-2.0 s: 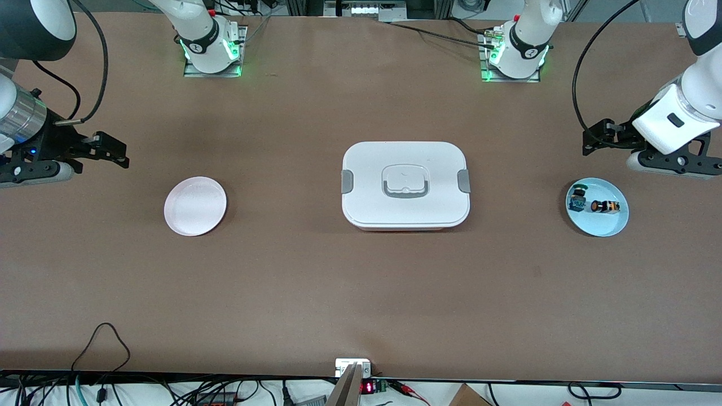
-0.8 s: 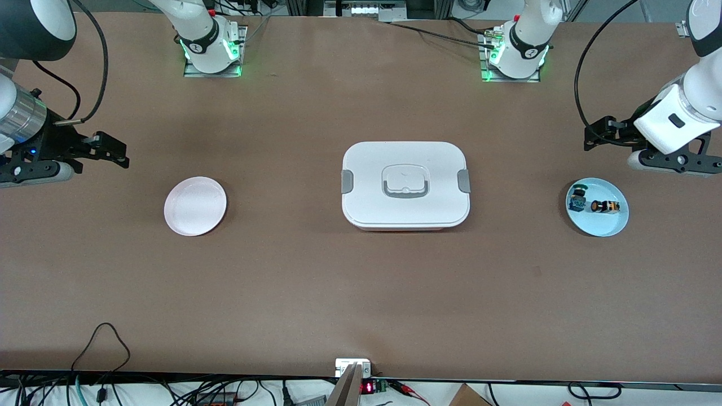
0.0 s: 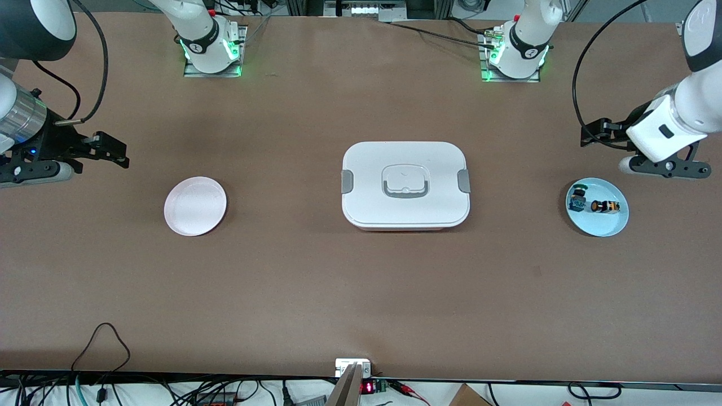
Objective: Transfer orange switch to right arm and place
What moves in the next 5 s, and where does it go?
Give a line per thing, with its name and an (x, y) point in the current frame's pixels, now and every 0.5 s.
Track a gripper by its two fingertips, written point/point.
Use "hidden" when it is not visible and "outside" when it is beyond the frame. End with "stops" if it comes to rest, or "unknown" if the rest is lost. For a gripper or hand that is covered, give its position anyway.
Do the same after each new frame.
orange and black switch: (606, 206) (606, 206) (606, 206) (606, 206) (606, 206) (606, 206) (606, 206) (606, 206) (606, 206) (611, 217) (611, 224)
robot's left gripper: (582, 143)/(625, 148) (608, 171)/(648, 171) (604, 199)/(643, 201) (603, 219)/(637, 223) (597, 208)/(629, 211) (595, 206)/(626, 209) (593, 204)/(624, 206) (589, 202)/(619, 205) (588, 206)/(612, 208) (597, 218)/(620, 221) (605, 225)/(632, 234)

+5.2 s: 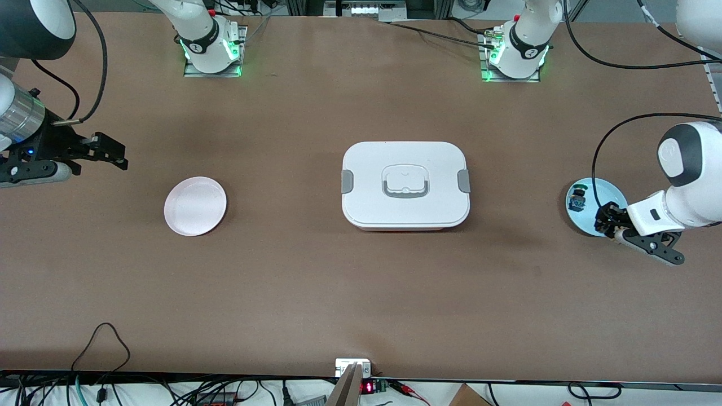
orange and black switch: (610, 227) (567, 218) (498, 192) (435, 174) (387, 168) (374, 170) (365, 168) stops
robot's left gripper: (597, 225)/(622, 237) (556, 211)/(572, 228) (493, 177)/(495, 203) (429, 151)/(421, 180) (386, 152)/(378, 181) (374, 155)/(367, 185) (361, 154)/(355, 183) stops
robot's right gripper: (81, 170)/(124, 166) (76, 171)/(119, 166) (109, 170)/(147, 157) (193, 172)/(212, 156) (245, 178)/(250, 167) (290, 188)/(292, 182) (326, 187)/(329, 185) (344, 183)/(348, 183) (353, 180)/(356, 181) stops

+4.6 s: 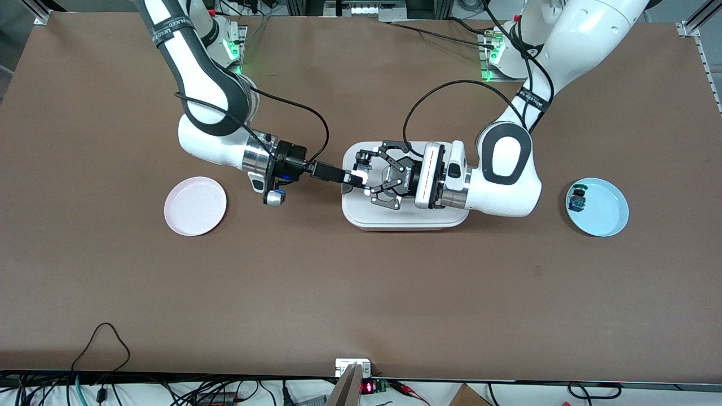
orange and black switch: (361, 169) (361, 169) (361, 170) (354, 173) (329, 178) (255, 181) (202, 195) (192, 205) (200, 205) stops
robot's left gripper: (359, 154)/(353, 184) (359, 154)/(354, 184) (359, 154)/(353, 184) (365, 152)/(358, 192) (373, 151)/(367, 192) (419, 149)/(415, 190) (475, 163)/(480, 201) (530, 178)/(551, 213) (565, 176)/(607, 196) (589, 165)/(637, 172) (586, 161)/(631, 169)
robot's right gripper: (356, 180)/(359, 181) (358, 180)/(360, 180) (358, 180)/(360, 180) (354, 183)/(355, 184) (326, 190)/(327, 190) (256, 192)/(260, 190) (185, 204)/(193, 202) (191, 219)/(201, 216) (196, 213)/(206, 211) (184, 214)/(208, 208) (145, 203)/(178, 196)

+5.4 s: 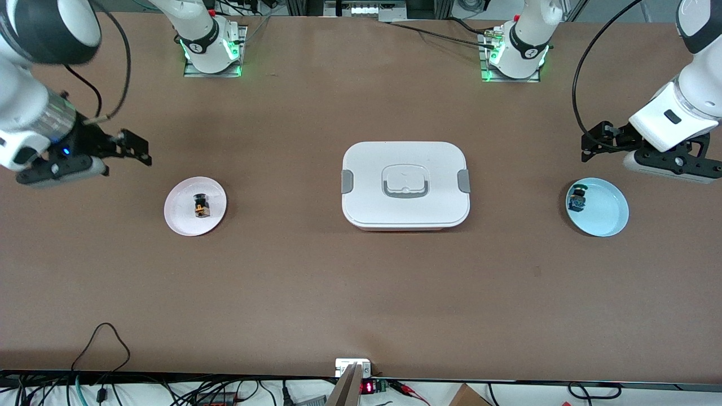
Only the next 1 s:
robot's right gripper: (109, 171)/(147, 162) (89, 150)/(130, 140) (92, 150)/(133, 140)

